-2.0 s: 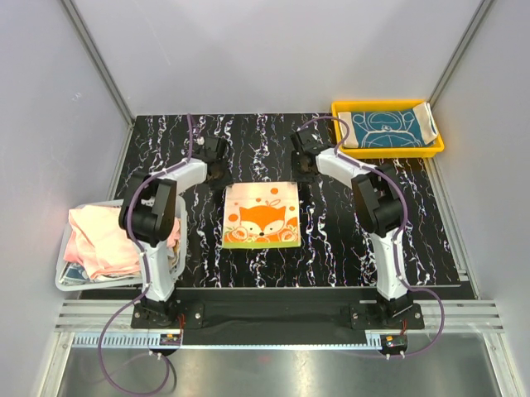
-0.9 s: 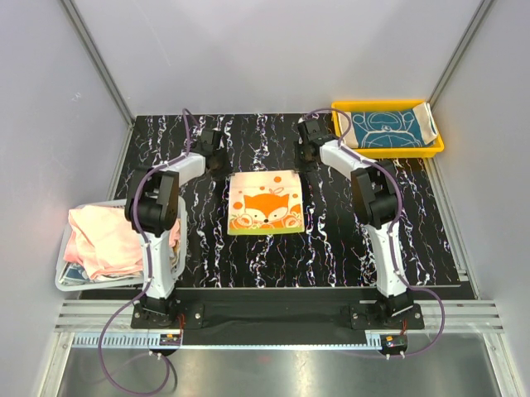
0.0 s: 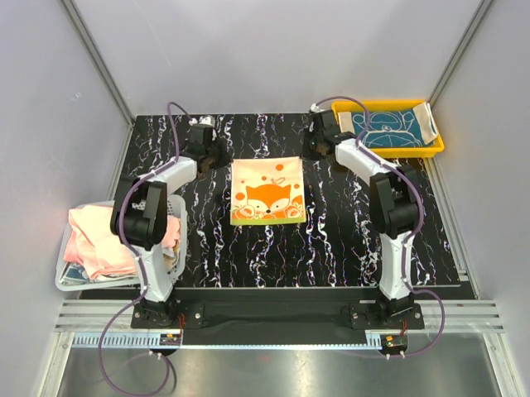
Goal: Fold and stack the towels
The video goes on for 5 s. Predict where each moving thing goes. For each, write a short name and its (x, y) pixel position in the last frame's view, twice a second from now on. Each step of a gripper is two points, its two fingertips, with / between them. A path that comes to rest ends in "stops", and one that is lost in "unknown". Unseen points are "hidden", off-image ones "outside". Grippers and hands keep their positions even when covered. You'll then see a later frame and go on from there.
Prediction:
robot's left gripper: (231, 160)/(231, 160) (231, 182)/(231, 182) (232, 161)/(234, 161) (234, 167)/(236, 166) (242, 181)/(245, 180) (252, 175)/(256, 174) (292, 185)/(294, 184) (295, 182)/(298, 180) (291, 188)/(295, 185) (264, 190)/(267, 188) (244, 204)/(246, 202)
robot's right gripper: (302, 157)/(302, 157) (305, 180)/(305, 180) (302, 168)/(302, 168) (300, 165)/(300, 165) (300, 167)/(300, 167) (299, 166)/(299, 166) (298, 165)/(298, 165) (300, 179)/(300, 179) (300, 176)/(300, 176) (300, 175)/(300, 175) (292, 194)/(292, 194)

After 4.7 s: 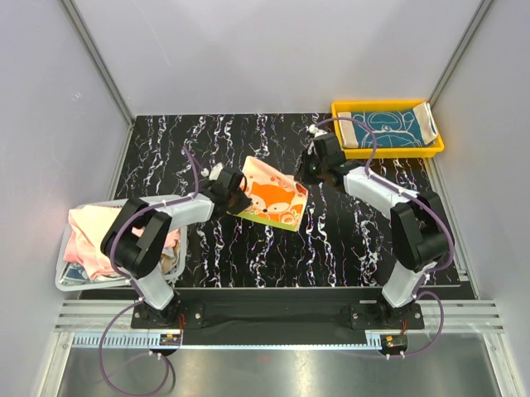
orange fox-print towel: (271, 195) (268, 199) (264, 203) (258, 206) stops
robot's left gripper: (248, 204)/(251, 202) (243, 202)/(245, 201) (243, 201)/(245, 199) (235, 205)/(239, 202) (228, 207)/(234, 201) (222, 187)/(233, 179) (223, 185)/(232, 178) (225, 182)/(225, 182) (220, 184)/(227, 180) stops
robot's right gripper: (296, 179)/(296, 179) (292, 205)/(292, 205) (284, 214)/(284, 214) (281, 219)/(284, 219) (283, 221)/(287, 221) (281, 221)/(290, 220) (282, 223)/(287, 223) stops

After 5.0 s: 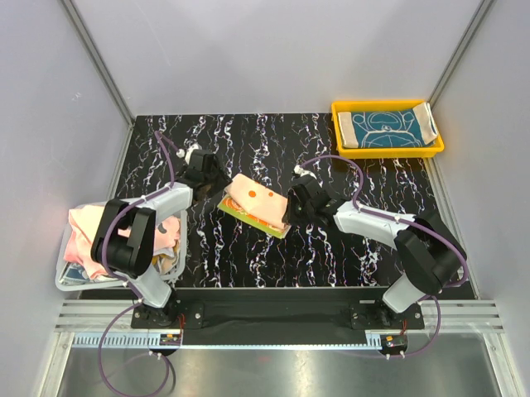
robot's left gripper: (222, 186)/(230, 180) (228, 186)/(228, 186) (226, 183)/(226, 183) (221, 196)/(221, 196) (214, 202)/(222, 197) (254, 193)/(258, 192) (272, 215)/(274, 215) stops
robot's right gripper: (284, 220)/(284, 220) (284, 220)/(284, 220) (284, 218)/(284, 218) (281, 229)/(282, 229) (280, 235)/(285, 235) (291, 216)/(303, 219) (290, 221)/(302, 226) (294, 222)/(306, 228) (290, 218)/(302, 225) (284, 217)/(294, 223) (279, 215)/(287, 220)

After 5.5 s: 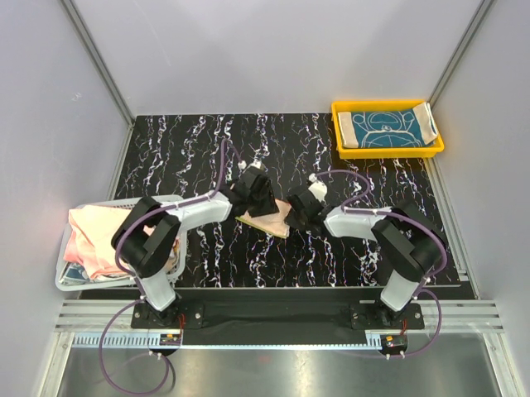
orange fox-print towel: (259, 211) (266, 196) (302, 158) (333, 125) (352, 118) (367, 120) (374, 122) stops
robot's left gripper: (269, 211)/(278, 209) (249, 171)/(259, 168) (231, 186)/(242, 184) (216, 186)/(227, 185) (215, 190)/(226, 189) (218, 192)/(228, 191) (218, 193)/(229, 192) (216, 190)/(227, 188) (205, 182)/(217, 180) (157, 205)/(175, 194) (121, 245)/(132, 229)
robot's right gripper: (288, 220)/(288, 220) (295, 195)/(295, 195) (327, 143)/(327, 143) (361, 115)/(361, 115) (381, 111)/(381, 111) (392, 110)/(392, 110) (390, 117)/(413, 111) (368, 105)/(395, 105) (298, 159)/(323, 160) (290, 176)/(312, 178) (286, 177)/(307, 179)

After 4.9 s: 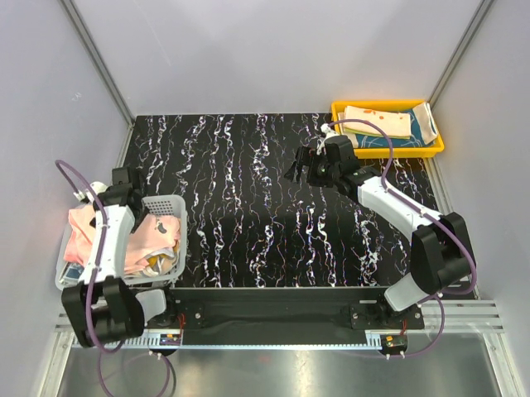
pale pink towel with panda motif: (120, 239) (123, 238) (127, 237) (169, 211) (267, 236) (268, 235) (267, 235) (267, 235) (267, 234) (270, 233) (273, 230)
robot's left gripper: (121, 240)/(135, 221) (124, 239)/(124, 238) (112, 209)/(112, 209) (196, 170)/(197, 169) (292, 224)/(293, 224) (244, 221)/(261, 217) (199, 211)/(216, 200) (178, 209)/(194, 195) (179, 212)/(195, 200) (187, 213)/(202, 202) (214, 214)/(229, 205)
robot's right gripper: (286, 176)/(308, 179) (286, 177)/(307, 179) (286, 177)/(307, 180) (298, 172)/(321, 177) (338, 159)/(362, 171) (302, 180)/(323, 184) (237, 192)/(250, 183) (223, 221)/(232, 210) (222, 213)/(226, 209) (251, 196)/(252, 196) (260, 189)/(270, 185)

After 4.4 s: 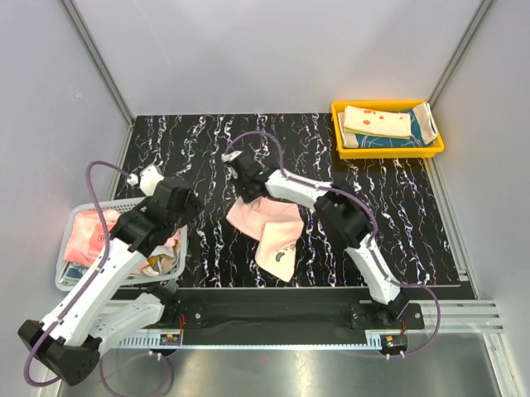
pale pink towel with panda motif: (270, 233) (273, 231) (274, 229) (274, 231) (274, 231) (275, 217) (276, 227) (284, 233) (286, 235) (285, 250) (284, 254)
robot's left gripper: (185, 213)/(200, 201) (211, 213)/(226, 204) (219, 211)/(233, 202) (219, 214)/(233, 205) (217, 204)/(232, 192) (234, 202)/(249, 190) (237, 205)/(251, 193) (258, 170)/(275, 167) (278, 196)/(295, 202) (247, 237)/(258, 237) (238, 210)/(255, 208)
robot's right gripper: (245, 199)/(246, 198) (260, 190)/(269, 186) (257, 182)/(269, 178) (253, 187)/(263, 184) (264, 186)/(264, 186) (266, 150)/(266, 150) (297, 208)/(297, 208) (320, 246)/(320, 246) (323, 236)/(323, 236) (315, 223)/(315, 223) (314, 221)/(314, 221)

